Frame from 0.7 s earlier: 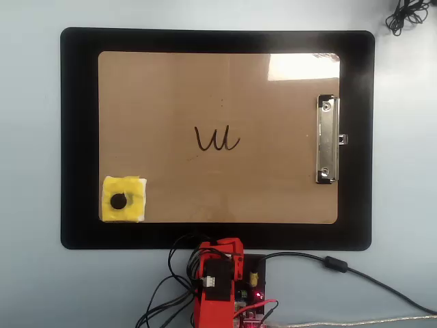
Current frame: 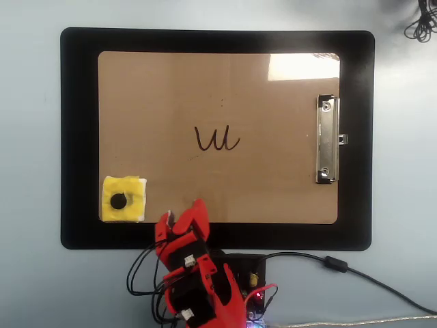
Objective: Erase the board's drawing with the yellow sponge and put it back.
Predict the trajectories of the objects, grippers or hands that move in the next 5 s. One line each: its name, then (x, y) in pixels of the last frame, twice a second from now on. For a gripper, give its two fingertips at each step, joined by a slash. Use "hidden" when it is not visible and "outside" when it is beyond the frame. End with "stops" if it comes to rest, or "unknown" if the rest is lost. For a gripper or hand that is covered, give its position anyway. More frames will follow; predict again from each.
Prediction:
yellow sponge with black knob: (124, 199) (124, 199) (123, 199) (122, 198) (179, 189) (228, 162) (233, 146) (234, 134) (229, 170) (220, 154) (211, 139)
red robot gripper: (169, 213)/(199, 200) (124, 214)/(146, 195) (111, 209)/(130, 191) (108, 203)/(126, 186) (166, 185)/(189, 180) (216, 155)/(238, 156) (221, 139)/(244, 140) (223, 126)/(244, 127) (219, 163)/(240, 164) (210, 147)/(231, 147) (201, 131)/(222, 131)

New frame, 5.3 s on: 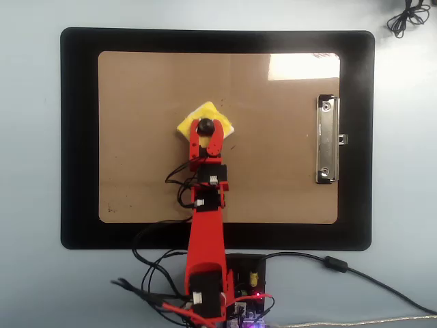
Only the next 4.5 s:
yellow sponge with black knob: (206, 129) (204, 140) (202, 150) (198, 148) (188, 126) (180, 150) (155, 177) (119, 184) (111, 185) (111, 185)
red robot gripper: (195, 121)/(216, 121) (193, 132)/(215, 131) (192, 143)/(213, 142) (187, 140)/(208, 139) (177, 117)/(198, 115) (168, 143)/(189, 139) (142, 176)/(164, 167) (103, 193)/(126, 176) (160, 224)/(180, 213) (210, 244)/(225, 240)

